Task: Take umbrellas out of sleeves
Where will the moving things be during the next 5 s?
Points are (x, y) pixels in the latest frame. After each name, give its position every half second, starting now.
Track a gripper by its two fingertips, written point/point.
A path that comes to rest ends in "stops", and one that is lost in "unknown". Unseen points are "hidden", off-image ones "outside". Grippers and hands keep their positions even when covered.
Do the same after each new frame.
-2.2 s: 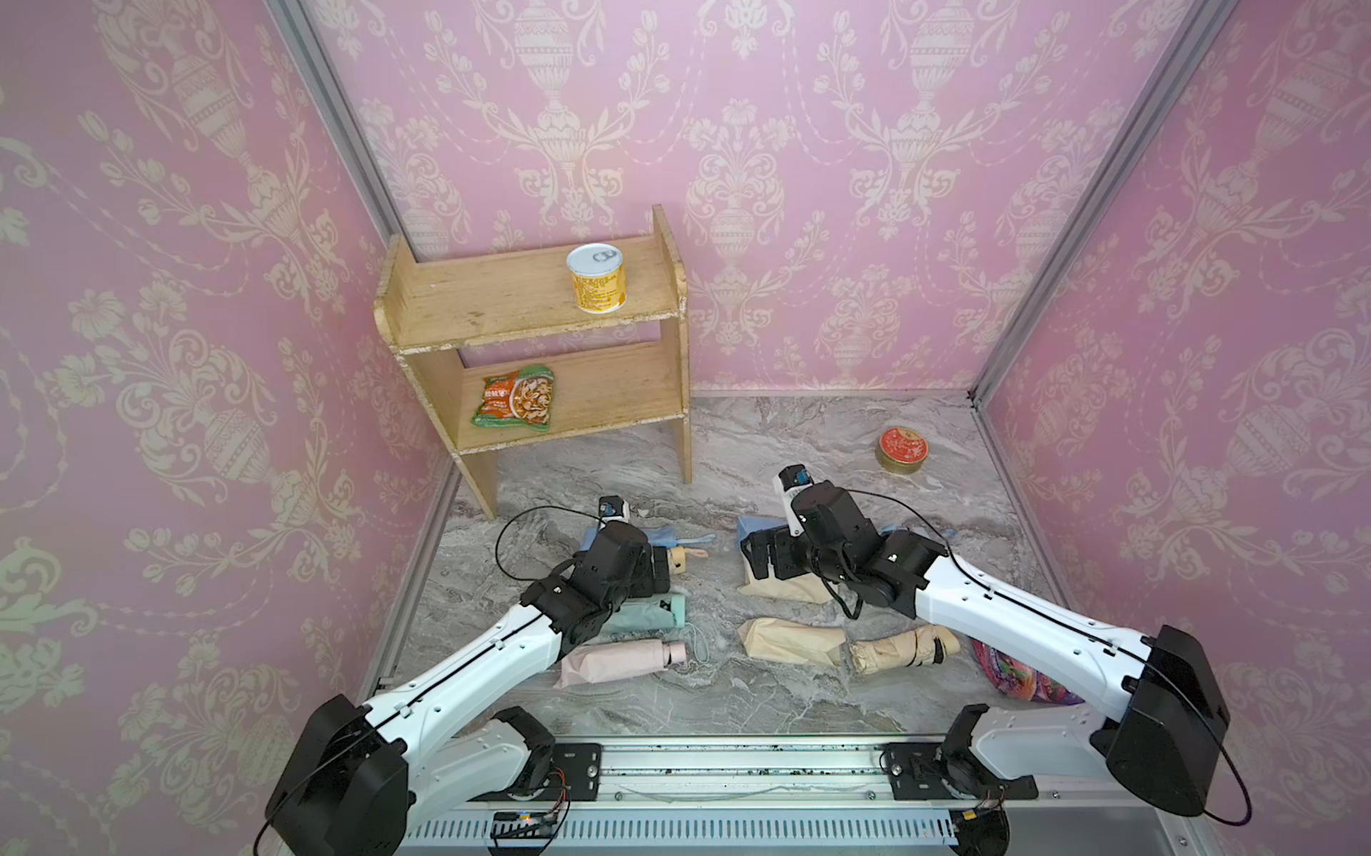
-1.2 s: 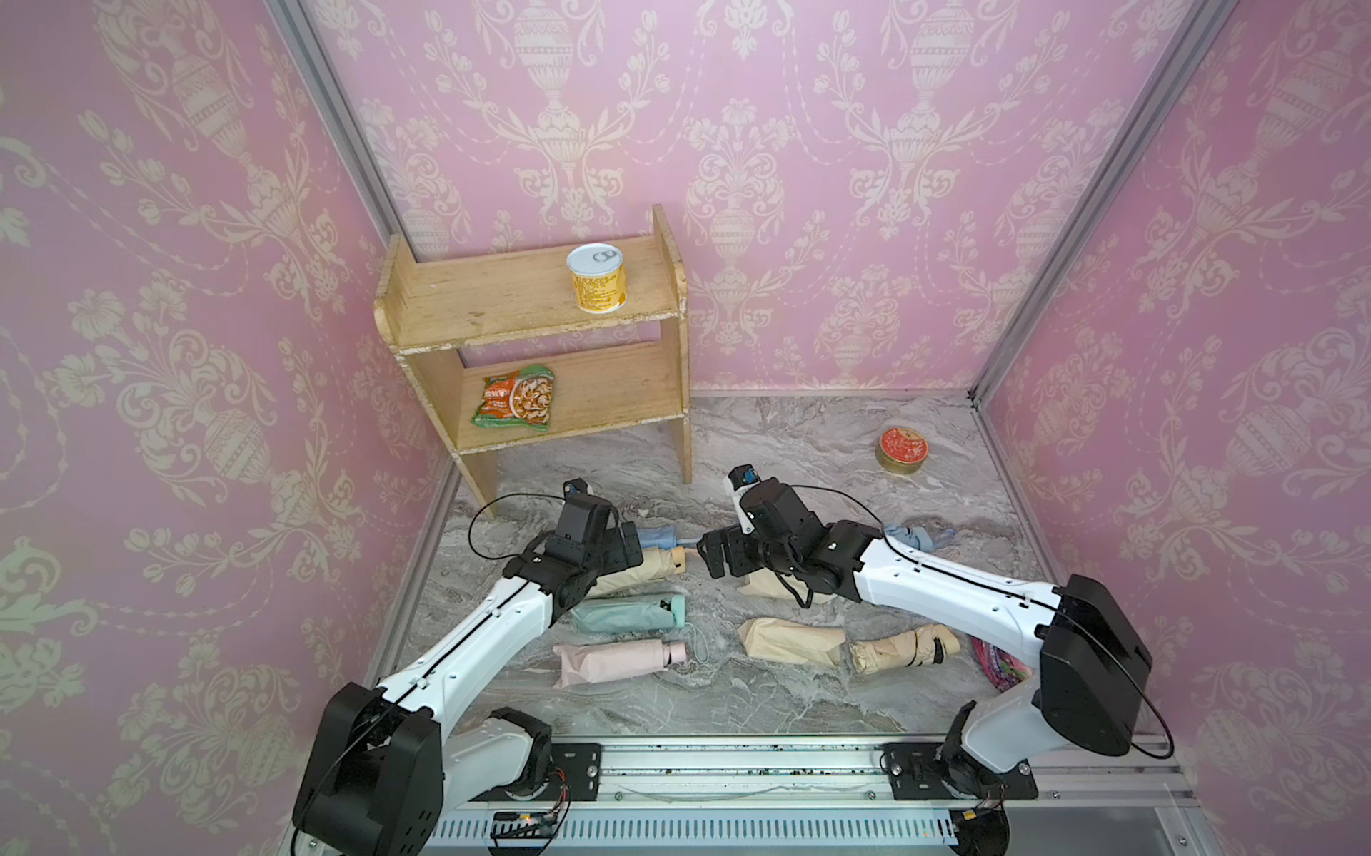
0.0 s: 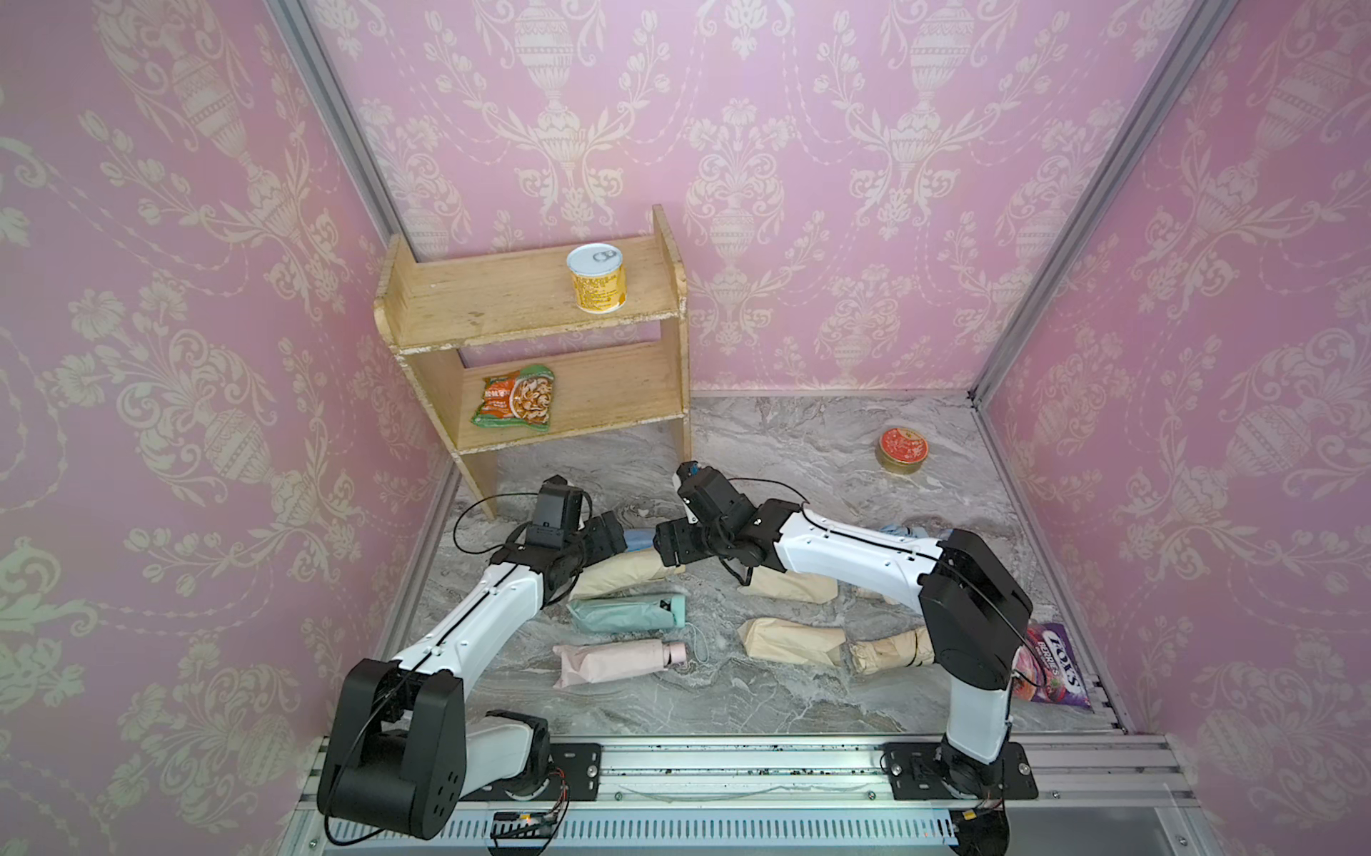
beige umbrella: (641, 567) (641, 567) (641, 567) (641, 568) (643, 571) (647, 571) (649, 571) (653, 571) (657, 571) (662, 571) (670, 571)
robot's left gripper: (578, 548)/(621, 529) (572, 547)/(613, 529) (567, 567)/(609, 549) (578, 567)/(602, 556) (585, 569)/(592, 566) (567, 567)/(590, 556) (577, 580)/(582, 577) (574, 573)/(575, 572) (569, 573)/(570, 572) (557, 572)/(559, 572) (539, 571)/(541, 570)
robot's right gripper: (655, 542)/(698, 530) (665, 545)/(703, 537) (668, 549)/(701, 545) (665, 552)/(690, 550) (667, 557)/(683, 557) (679, 555)/(691, 555) (679, 555)/(691, 555) (685, 555)/(697, 555) (688, 557)/(700, 557) (692, 557)/(705, 557) (705, 556)/(719, 555)

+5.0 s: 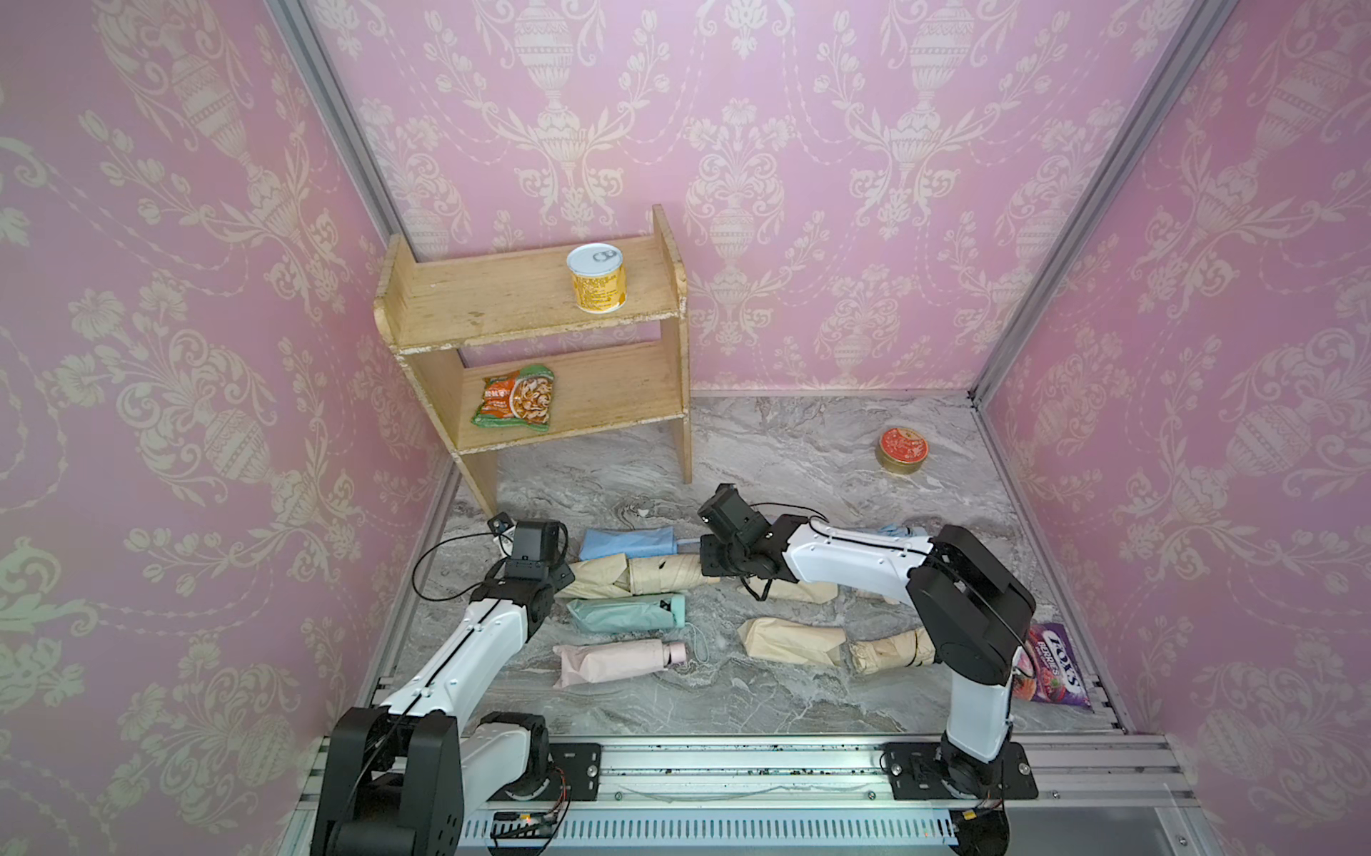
robot's left gripper: (539, 571)/(540, 570) (524, 550)/(558, 529) (555, 546)/(589, 525) (571, 548)/(595, 534) (579, 546)/(593, 538) (584, 542)/(588, 540) stops
robot's right gripper: (705, 556)/(719, 555) (696, 544)/(725, 543) (677, 529)/(711, 528) (679, 539)/(712, 537) (682, 544)/(713, 543) (679, 543)/(709, 543) (670, 541)/(700, 541) (665, 544)/(695, 545) (662, 544)/(689, 545) (666, 542)/(687, 542) (674, 539)/(694, 540)

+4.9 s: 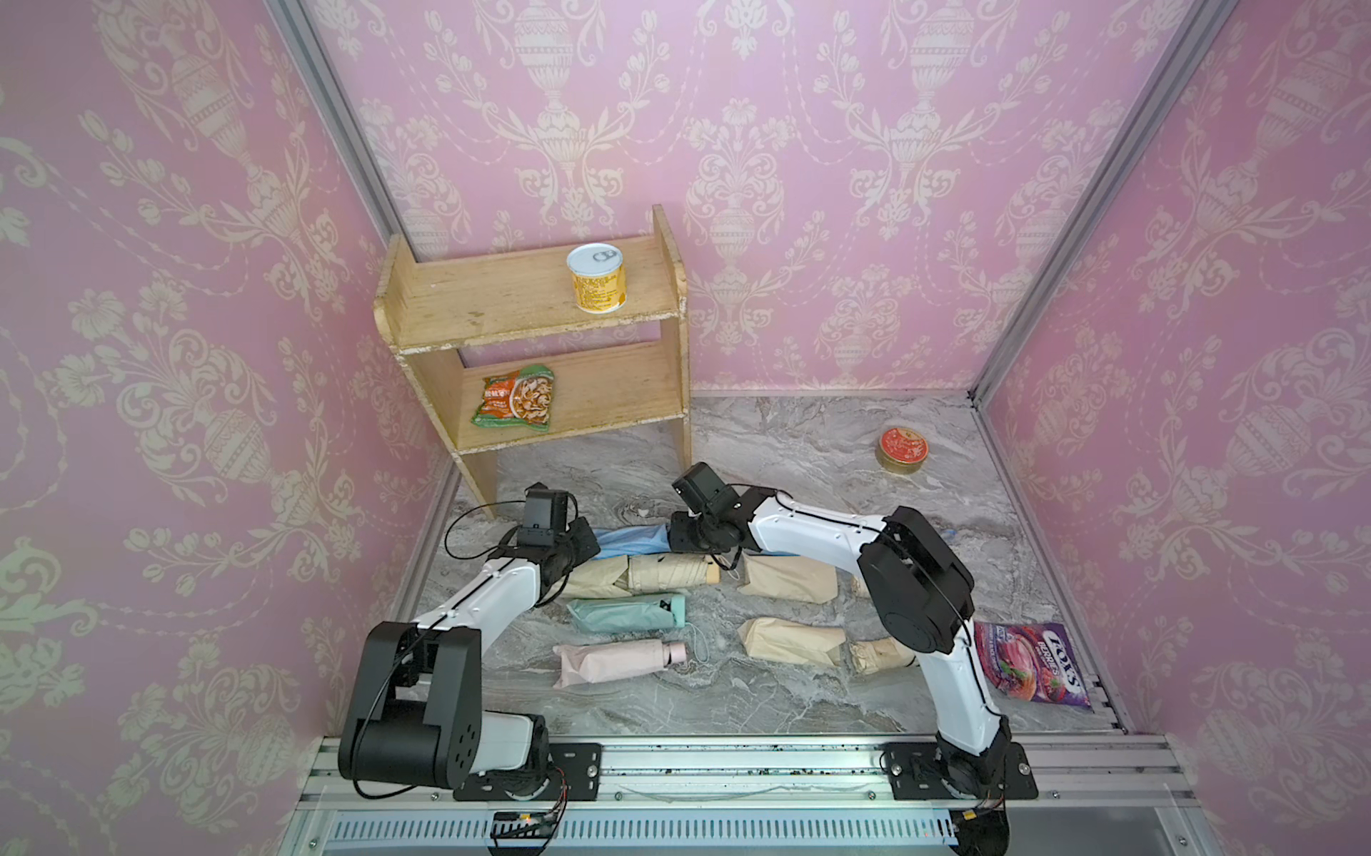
blue sleeve: (625, 541) (623, 541) (614, 541) (604, 541) stops
robot's left gripper: (582, 541)/(583, 541) (579, 541)/(580, 541) (567, 540)/(568, 539) (542, 539)/(558, 529) (542, 539)/(571, 520) (555, 547)/(578, 532) (567, 541)/(572, 538) (558, 541)/(562, 539) (536, 537)/(559, 522) (548, 565)/(579, 544) (557, 596)/(594, 576)
robot's right gripper: (670, 538)/(691, 539) (680, 541)/(701, 542) (688, 539)/(708, 541) (685, 523)/(708, 525) (663, 517)/(698, 517) (667, 529)/(698, 530) (674, 531)/(702, 533) (681, 528)/(707, 532) (682, 515)/(711, 520) (674, 550)/(713, 547) (680, 603)/(726, 593)

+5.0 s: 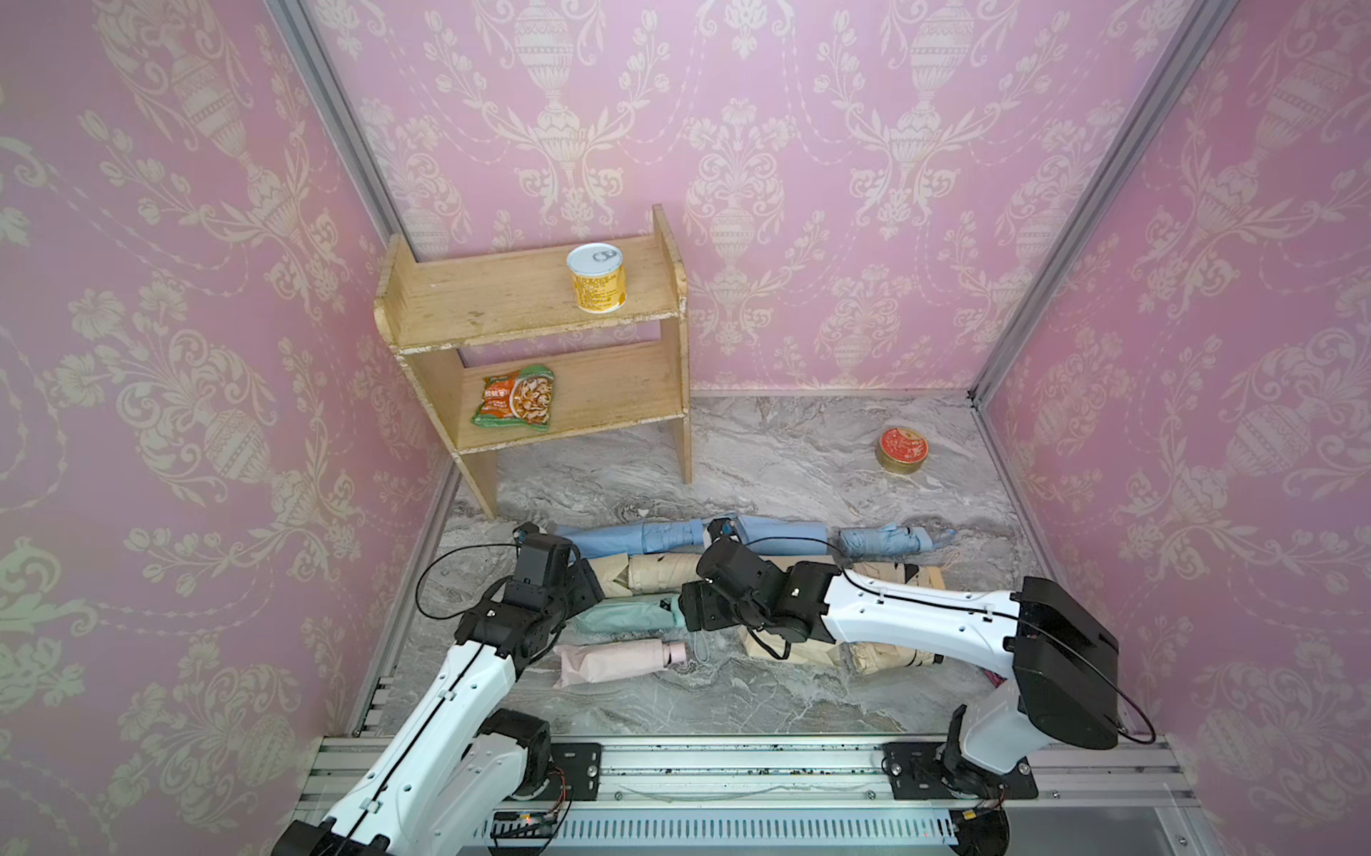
robot's left gripper: (557, 596)/(594, 576) (557, 610)/(599, 593) (549, 624)/(594, 606) (562, 626)/(590, 613) (579, 609)/(580, 608) (580, 609)/(581, 609) (577, 603)/(578, 603) (563, 605)/(573, 600) (570, 615)/(579, 610) (573, 601)/(575, 601) (569, 600)/(570, 599)
robot's right gripper: (680, 603)/(726, 593) (682, 604)/(729, 594) (684, 607)/(730, 597) (679, 623)/(720, 615) (672, 601)/(708, 598) stops

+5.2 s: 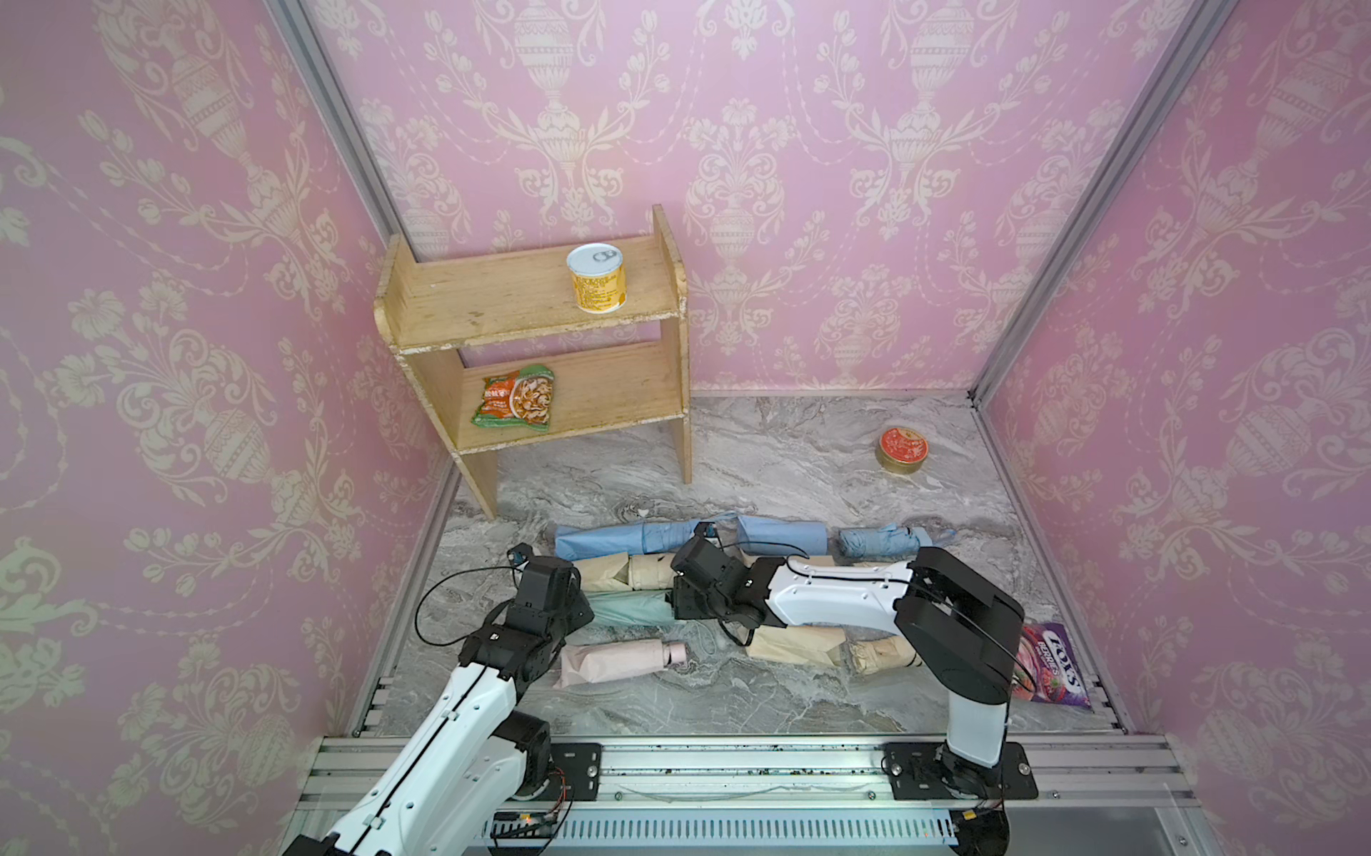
mint green umbrella: (643, 608) (643, 608) (647, 606) (658, 605) (667, 603) stops
mint green sleeve: (617, 610) (617, 610) (613, 608) (602, 608) (593, 608) stops
robot's left gripper: (568, 601)/(569, 600) (568, 601)/(569, 600) (563, 598)/(565, 597) (542, 595)/(544, 594) (531, 596)/(532, 595) (509, 598)/(542, 573) (531, 623)/(567, 597) (536, 656)/(571, 628) (559, 647)/(569, 639) (567, 639)/(570, 636) (569, 635)/(571, 633)
robot's right gripper: (675, 597)/(704, 595) (674, 596)/(704, 595) (677, 594)/(706, 594) (692, 588)/(721, 589) (705, 588)/(735, 589) (703, 587)/(743, 586) (690, 621)/(735, 616) (676, 633)/(714, 646) (668, 638)/(696, 657) (672, 631)/(703, 644) (681, 657)/(708, 612)

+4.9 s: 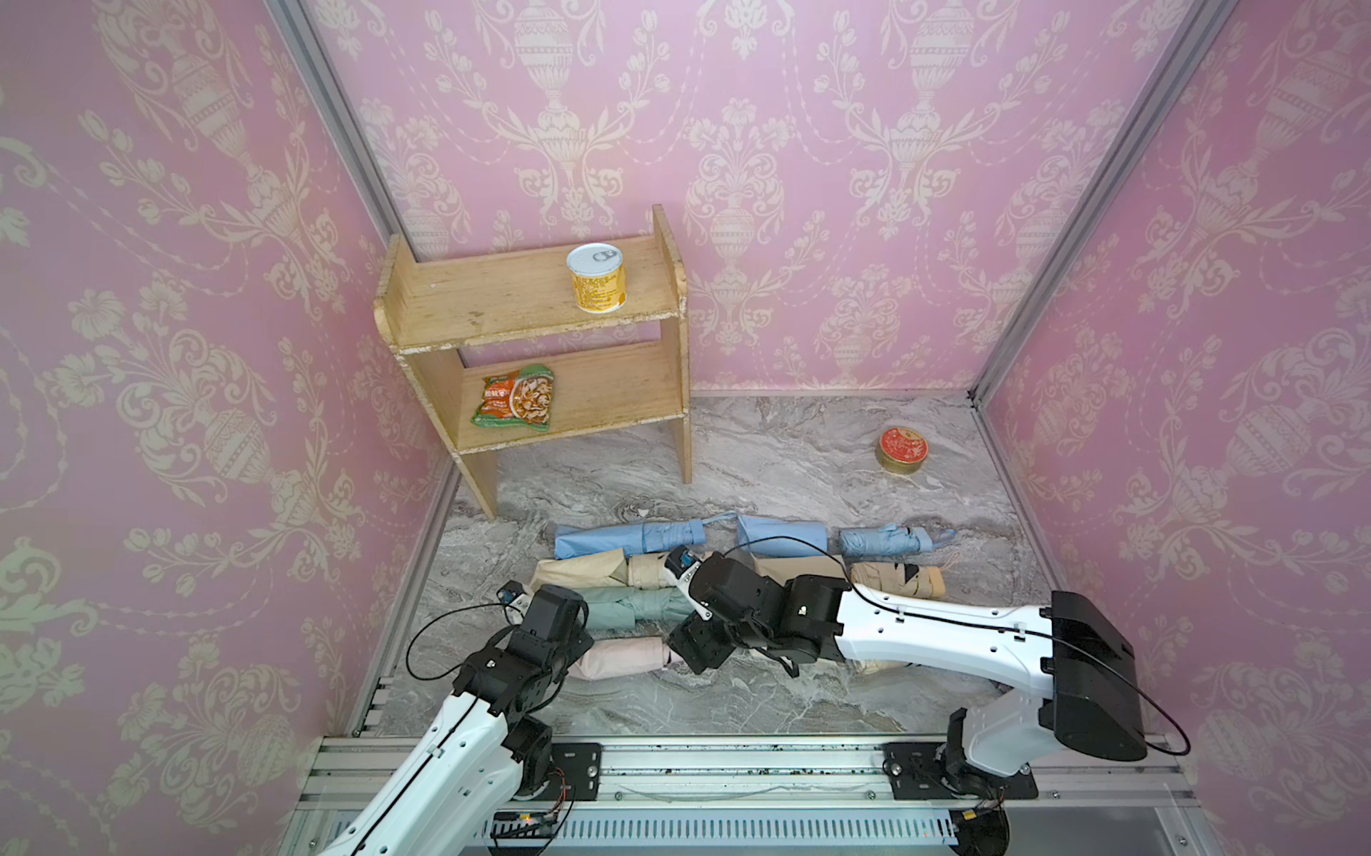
robot's left gripper: (568, 637)/(570, 635) (571, 633)/(572, 632) (572, 630)/(574, 629) (572, 631)/(573, 630) (572, 630)/(573, 629) (567, 630)/(568, 628) (552, 625)/(554, 623) (544, 628)/(545, 627) (542, 629)/(544, 628) stops
robot's right gripper: (669, 641)/(704, 607) (700, 687)/(699, 635) (680, 677)/(674, 639) (672, 669)/(668, 642) (670, 661)/(667, 642) (668, 658)/(666, 641) (668, 658)/(665, 641) (668, 658)/(665, 641) (674, 659)/(671, 642) (680, 655)/(677, 638) (684, 655)/(681, 638)

